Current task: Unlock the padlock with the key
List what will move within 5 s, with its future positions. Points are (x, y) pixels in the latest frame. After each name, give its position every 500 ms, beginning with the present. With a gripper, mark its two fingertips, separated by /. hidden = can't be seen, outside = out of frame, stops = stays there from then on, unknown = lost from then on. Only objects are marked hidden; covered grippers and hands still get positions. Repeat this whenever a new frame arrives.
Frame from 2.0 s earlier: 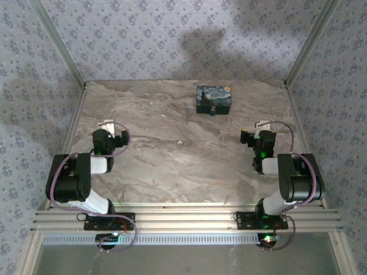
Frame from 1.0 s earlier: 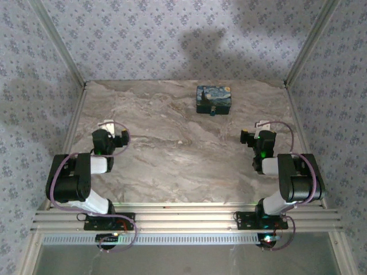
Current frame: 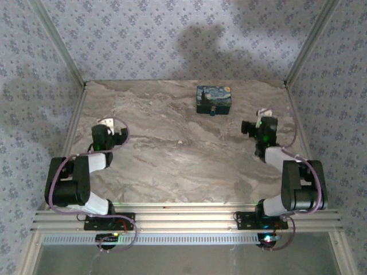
blue painted tin box: (213, 100) (213, 100) (212, 101) (203, 109) (191, 121) (191, 120) (190, 120) (185, 122) (182, 126) (180, 129) (180, 129)
small blue padlock: (213, 112) (213, 112) (211, 114) (201, 122) (185, 135) (185, 134) (191, 133) (187, 135) (182, 139) (178, 143) (178, 143)
robot's left gripper: (105, 130)/(123, 128) (118, 112)/(134, 109) (144, 121)/(156, 117) (149, 123)/(159, 119) (154, 124)/(165, 121) (170, 114)/(177, 112) (172, 125)/(179, 123) (167, 125)/(174, 123) (162, 129)/(170, 127) (147, 115)/(158, 112) (142, 113)/(150, 111)
robot's right gripper: (247, 122)/(266, 123) (213, 85)/(230, 87) (208, 97)/(218, 97) (203, 107)/(207, 107) (195, 119)/(201, 118) (204, 123)/(217, 127) (196, 109)/(206, 113) (190, 110)/(200, 115) (188, 124)/(199, 127) (201, 115)/(214, 120) (204, 125)/(217, 130)

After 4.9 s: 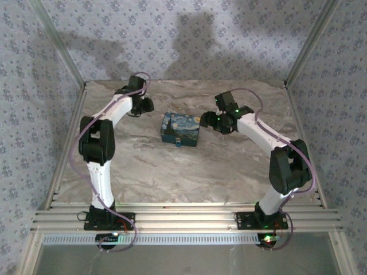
small silver keys on ring: hidden hidden hidden (151, 146) (151, 146) (151, 147) (152, 146) (155, 136) (173, 137) (179, 136) (180, 136)
robot's left gripper: (142, 111)/(150, 108) (143, 114)/(151, 112) (145, 115)/(148, 114) (145, 123)/(145, 122) (138, 135)/(144, 134) (149, 146)/(154, 145) (151, 145)/(151, 145) (151, 139)/(151, 139) (168, 135)/(168, 135) (177, 134)/(177, 135) (178, 136)/(178, 136)
robot's right gripper: (203, 123)/(217, 128) (203, 125)/(216, 129) (203, 126)/(216, 130) (203, 130)/(217, 134) (203, 134)/(216, 138) (201, 142)/(214, 145) (202, 143)/(216, 146) (206, 137)/(219, 141) (200, 132)/(209, 135) (191, 130)/(199, 132) (184, 132)/(190, 134)

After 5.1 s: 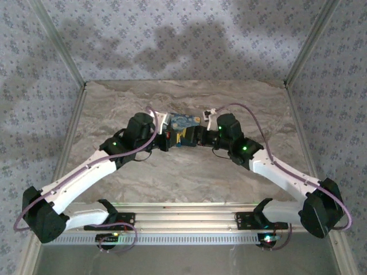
robot's left gripper: (178, 136)/(178, 136) (177, 138)/(177, 138) (167, 136)/(174, 140) (178, 135)/(181, 139) (181, 137)/(183, 139) (182, 139)/(182, 139) (180, 138)/(180, 138) (179, 138)/(179, 138) (179, 140)/(179, 140) (178, 139)/(178, 139) (170, 130)/(175, 133)
robot's right gripper: (183, 132)/(189, 134) (180, 131)/(180, 131) (185, 128)/(185, 128) (183, 133)/(183, 133) (183, 133)/(183, 133) (183, 131)/(187, 128) (184, 127)/(188, 126) (180, 128)/(184, 128) (180, 128)/(184, 127) (179, 130)/(179, 130) (185, 126)/(185, 126)

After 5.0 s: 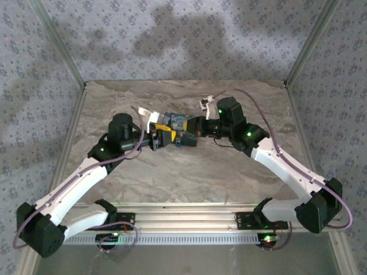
small silver keys on ring: (181, 132) (193, 133) (193, 132) (198, 127) (202, 121) (190, 126) (184, 131) (184, 129) (184, 127) (183, 123) (182, 122)
robot's left gripper: (170, 130)/(175, 133) (183, 134)/(190, 144) (186, 130)/(192, 141) (190, 132)/(190, 132) (179, 126)/(179, 126) (185, 132)/(185, 132) (187, 132)/(187, 132) (186, 133)/(186, 133) (181, 126)/(184, 131) (179, 121)/(180, 123) (181, 120)/(182, 122)
robot's right gripper: (184, 126)/(184, 126) (192, 128)/(192, 128) (192, 128)/(192, 128) (192, 128)/(192, 128) (206, 118)/(213, 123) (194, 122)/(197, 122) (186, 129)/(189, 128) (186, 128)/(186, 128) (187, 122)/(187, 122) (185, 118)/(185, 118) (185, 116)/(185, 116)

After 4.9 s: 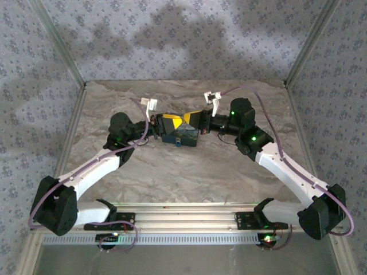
small silver keys on ring: (182, 121) (183, 122) (183, 122) (182, 123) (169, 134) (157, 150) (155, 151) (154, 148) (154, 146) stops
robot's left gripper: (180, 119)/(181, 120) (183, 122)/(183, 123) (183, 122)/(183, 123) (182, 124)/(182, 124) (166, 136)/(166, 136) (153, 152)/(153, 152) (153, 163)/(153, 163) (155, 167)/(155, 167) (153, 148)/(153, 148) stops
robot's right gripper: (185, 116)/(185, 116) (185, 115)/(185, 115) (183, 116)/(183, 116) (182, 117)/(184, 117) (185, 123)/(191, 123) (171, 155)/(179, 154) (186, 153)/(194, 154) (193, 143)/(200, 144) (184, 137)/(192, 138) (174, 144)/(185, 145) (176, 141)/(186, 142)

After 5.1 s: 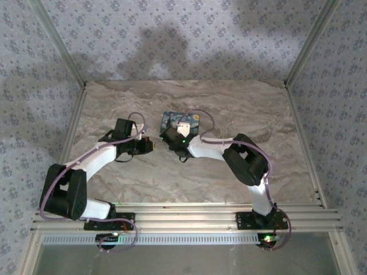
blue painted tin box: (179, 128) (179, 126) (179, 125) (180, 124) (192, 131) (189, 132) stops
small silver keys on ring: (156, 145) (157, 145) (157, 144) (159, 144) (168, 147) (170, 154) (174, 153) (177, 150) (179, 146) (181, 144) (180, 143)
robot's left gripper: (153, 147)/(153, 147) (154, 148)/(154, 148) (154, 148)/(154, 148) (156, 147)/(156, 147) (166, 148)/(166, 148) (168, 154)/(168, 155) (172, 156)/(172, 156) (174, 152)/(175, 152) (179, 148)/(179, 148) stops
robot's right gripper: (176, 141)/(185, 142) (177, 139)/(185, 140) (177, 138)/(185, 139) (180, 138)/(183, 138) (190, 145)/(193, 145) (185, 143)/(188, 143) (185, 139)/(187, 140) (184, 138)/(187, 140) stops

